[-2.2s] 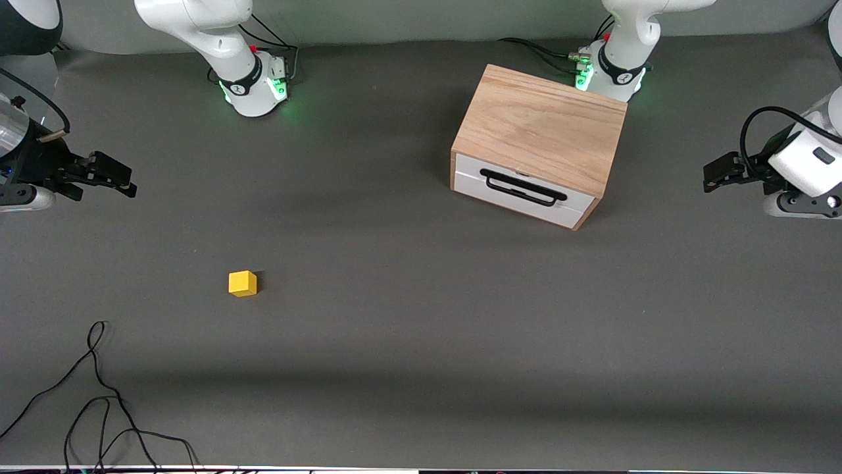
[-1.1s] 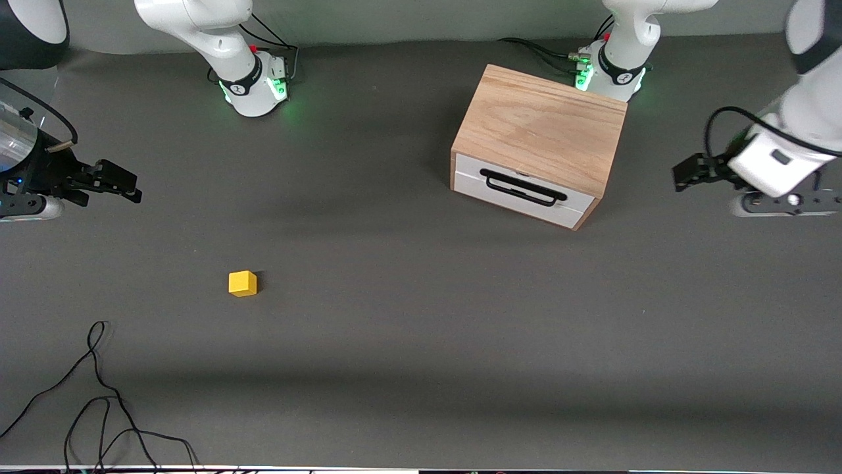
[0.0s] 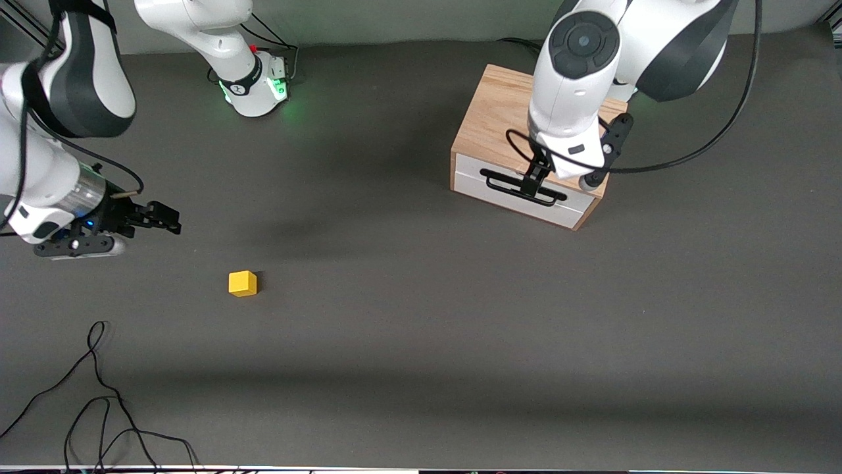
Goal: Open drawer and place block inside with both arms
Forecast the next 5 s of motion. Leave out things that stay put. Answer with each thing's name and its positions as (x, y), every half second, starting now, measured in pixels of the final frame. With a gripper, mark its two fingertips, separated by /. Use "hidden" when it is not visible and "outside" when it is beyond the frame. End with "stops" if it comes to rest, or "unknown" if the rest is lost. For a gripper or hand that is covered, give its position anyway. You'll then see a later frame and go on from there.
yellow block: (242, 283) (242, 283) (242, 283) (242, 283) (241, 284) (240, 286) (222, 285) (174, 271) (148, 247) (231, 222) (322, 211)
white-fronted wooden drawer with black handle: (537, 157) (537, 157) (537, 157) (537, 157) (537, 157) (537, 158) (531, 170) (524, 189) (518, 205) (513, 214) (512, 217)
robot's left gripper: (533, 188)/(554, 148) (516, 221)/(533, 184) (515, 224)/(530, 188) (512, 226)/(525, 191) (506, 228)/(519, 194) (505, 230)/(518, 196) (498, 243)/(512, 209) (490, 263)/(504, 229) (481, 284)/(495, 250) (477, 296)/(493, 261) (497, 290)/(517, 253)
robot's right gripper: (135, 234)/(178, 231) (170, 266)/(208, 262) (214, 281)/(248, 276) (223, 285)/(256, 280) (232, 287)/(254, 283) (232, 289)/(252, 286) (220, 288)/(240, 285) (160, 273)/(186, 269) (129, 246)/(158, 241) (217, 218)/(245, 217) (318, 211)/(346, 212)

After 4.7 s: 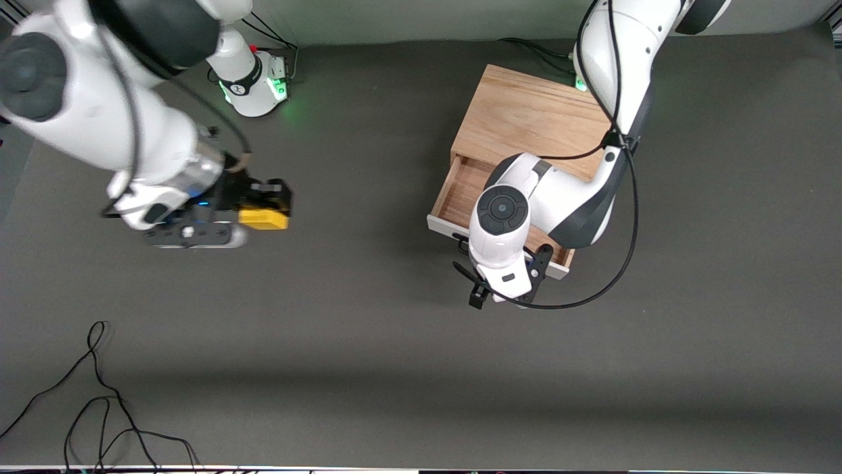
yellow block: (264, 212) (360, 211) (457, 194) (490, 202) stops
robot's left gripper: (480, 298)/(497, 263) (535, 279)/(561, 241) (670, 236)/(712, 207) (722, 196)/(772, 186) (725, 180)/(779, 179) (722, 187)/(776, 187) (709, 192)/(764, 195) (717, 194)/(773, 196) stops
robot's right gripper: (260, 212)/(289, 211) (352, 210)/(379, 212) (459, 201)/(485, 202) (481, 206)/(504, 210) (485, 202)/(505, 208) (488, 196)/(508, 202) (482, 192)/(518, 201) (460, 190)/(499, 202) (360, 220)/(404, 235) (197, 244)/(243, 255) (116, 214)/(161, 222)

